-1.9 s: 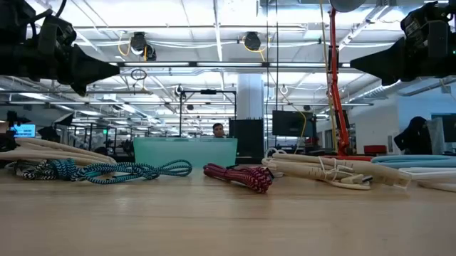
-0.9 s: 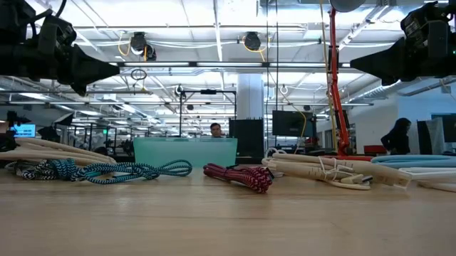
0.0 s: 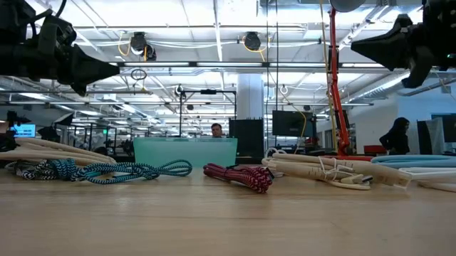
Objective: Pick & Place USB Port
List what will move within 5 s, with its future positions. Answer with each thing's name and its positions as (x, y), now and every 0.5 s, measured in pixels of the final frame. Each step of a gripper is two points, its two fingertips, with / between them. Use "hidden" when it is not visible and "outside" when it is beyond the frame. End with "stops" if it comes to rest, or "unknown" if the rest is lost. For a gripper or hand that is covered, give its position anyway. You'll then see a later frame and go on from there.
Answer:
beige coiled cable: (56, 153) (56, 153) (56, 153) (56, 153) (56, 153) (56, 153) (56, 153) (58, 154) (65, 156) (70, 157) (132, 114)
black and white braided cable: (37, 170) (37, 170) (37, 170) (37, 170) (37, 170) (37, 170) (37, 170) (39, 171) (44, 172) (45, 172) (69, 171)
blue braided cable: (68, 169) (68, 169) (68, 169) (68, 169) (68, 169) (68, 169) (68, 169) (72, 170) (81, 172) (85, 172) (103, 170)
robot's left gripper: (120, 71)/(120, 71) (107, 11)/(107, 11) (125, 2)/(125, 2) (146, 77)/(145, 77) (152, 79)/(151, 79) (143, 85)/(142, 85) (84, 108)/(83, 107) (34, 153)/(5, 140) (52, 163)/(24, 157) (46, 161)/(44, 160) (117, 96)/(116, 95)
robot's right gripper: (353, 56)/(353, 56) (376, 6)/(376, 6) outside (349, 45)/(350, 51) (311, 56)/(314, 69) (271, 81)/(274, 91) (265, 95)/(268, 103) (264, 95)/(268, 103) stops

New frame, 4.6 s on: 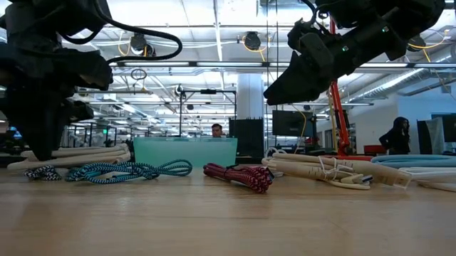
beige coiled cable: (71, 157) (147, 104) (159, 112) (170, 120) (179, 130) (174, 150) (171, 155) (168, 155) stops
black and white braided cable: (44, 172) (76, 171) stops
blue braided cable: (85, 172) (108, 170) stops
robot's left gripper: (50, 160)/(48, 160) (134, 81)/(134, 81) (164, 78)/(164, 78) (158, 93)/(158, 93) (162, 113)/(162, 113) (156, 130)/(156, 130) (156, 137)/(154, 136) (164, 136)/(161, 134) (190, 82)/(187, 78) (117, 0)/outside (68, 73)/(54, 68)

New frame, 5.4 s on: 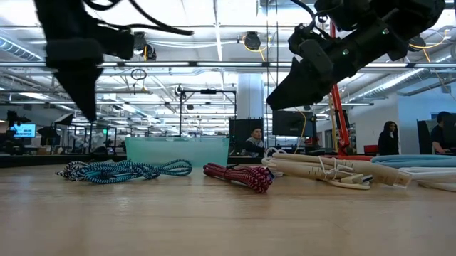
teal braided cable: (133, 171) (133, 171) (133, 171) (133, 171) (132, 171) (139, 156) (177, 83) (205, 41) (218, 44) (222, 43) (218, 39)
robot's left gripper: (95, 120)/(95, 122) (150, 103)/(146, 98) (140, 142)/(137, 139) (143, 157)/(139, 153) (140, 176)/(136, 174) (140, 162)/(140, 162) (199, 29)/(199, 29) (209, 31)/(209, 31) (229, 48)/(229, 48) (220, 43)/(219, 41) (144, 3)/outside
robot's right gripper: (265, 99)/(270, 106) (268, 103)/(273, 109) (268, 103)/(273, 109) (268, 104)/(273, 110) (268, 104)/(273, 110) (268, 104)/(273, 110) (240, 51)/(245, 66) (231, 16)/(233, 35) (231, 16)/(233, 36) (231, 27)/(231, 28) (197, 20)/(197, 20)

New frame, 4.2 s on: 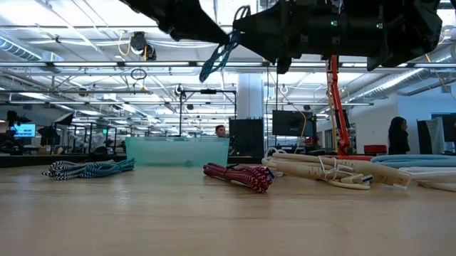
teal braided cable: (224, 45) (220, 41) (217, 37) (214, 37) (213, 46) (207, 44) (206, 39) (205, 36) (192, 27) (183, 20) (136, 31)
robot's left gripper: (228, 40)/(228, 40) (184, 36)/(183, 34) (119, 20)/(116, 15) (125, 37)/(125, 35) (140, 23)/(140, 22) (175, 53)/(173, 23) (202, 53)/(200, 19) (208, 45)/(205, 13) (207, 34)/(206, 31) (196, 24)/(196, 23) (144, 36)/(144, 35)
robot's right gripper: (231, 23)/(232, 35) (223, 26)/(224, 26) (196, 12)/(196, 12) (208, 9)/(208, 9) (195, 47)/(195, 47) (192, 31)/(192, 31) (192, 32)/(192, 31) (192, 32)/(192, 32) (192, 32)/(191, 30) (178, 8)/outside (208, 32)/(218, 13)

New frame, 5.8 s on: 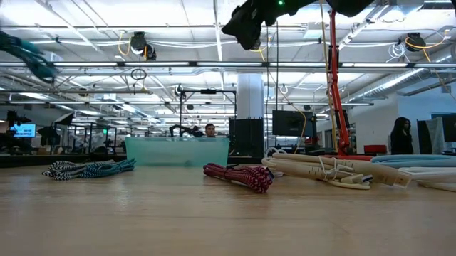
robot's left gripper: outside outside outside outside outside outside outside outside outside (88, 12)/outside (138, 39)/(142, 37)
robot's right gripper: (223, 25)/(235, 12) (228, 22)/(239, 11) (226, 19)/(238, 9) (226, 20)/(238, 11) (226, 20)/(238, 11) (226, 20)/(238, 11) (226, 20)/(238, 11) (226, 20)/(238, 11) (226, 20)/(238, 11) (247, 20)/(261, 10) outside

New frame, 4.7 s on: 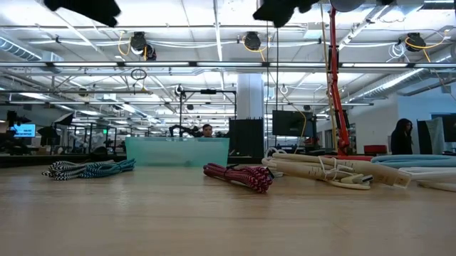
robot's left gripper: (119, 25)/(122, 17) (143, 47)/(148, 47) (148, 73)/(152, 77) (147, 121)/(141, 123) (106, 135)/(109, 133) (129, 139)/(135, 136) (208, 112)/(214, 100) (255, 124)/(260, 117) (251, 126)/(252, 127) (265, 149)/(267, 151) (267, 152)/(268, 152)
robot's right gripper: (255, 10)/(268, 3) outside outside outside/(304, 16) (303, 19)/(295, 35) (295, 33)/(291, 45) (290, 43)/(289, 53) (291, 47)/(290, 57) (301, 77)/(302, 83) stops

